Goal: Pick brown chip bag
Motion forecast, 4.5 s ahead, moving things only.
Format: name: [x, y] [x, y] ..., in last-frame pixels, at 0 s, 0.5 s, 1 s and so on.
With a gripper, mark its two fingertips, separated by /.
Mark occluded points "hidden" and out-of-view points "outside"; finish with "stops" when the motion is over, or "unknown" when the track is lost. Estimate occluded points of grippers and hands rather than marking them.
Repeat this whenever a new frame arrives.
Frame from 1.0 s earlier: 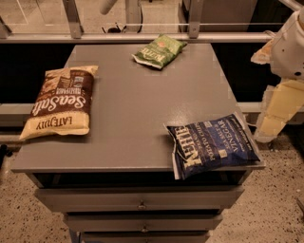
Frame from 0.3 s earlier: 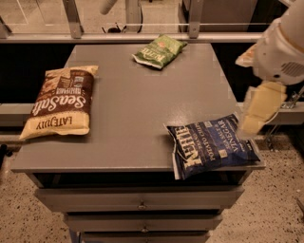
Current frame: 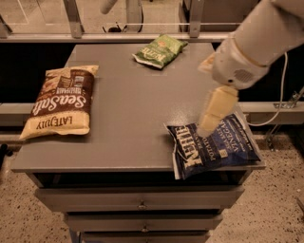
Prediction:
brown chip bag: [62, 103] [62, 103] [62, 103] [62, 103] [62, 103] [59, 100] [56, 97] [58, 92] [71, 82] [92, 60]
robot gripper: [203, 133]/[199, 68] [160, 126]/[157, 64] [123, 121]/[123, 63] [95, 129]/[100, 76] [77, 131]/[86, 84] [76, 123]/[82, 91] [74, 114]/[78, 98] [76, 102]/[78, 95] [85, 79]/[87, 73] [99, 45]/[100, 40]

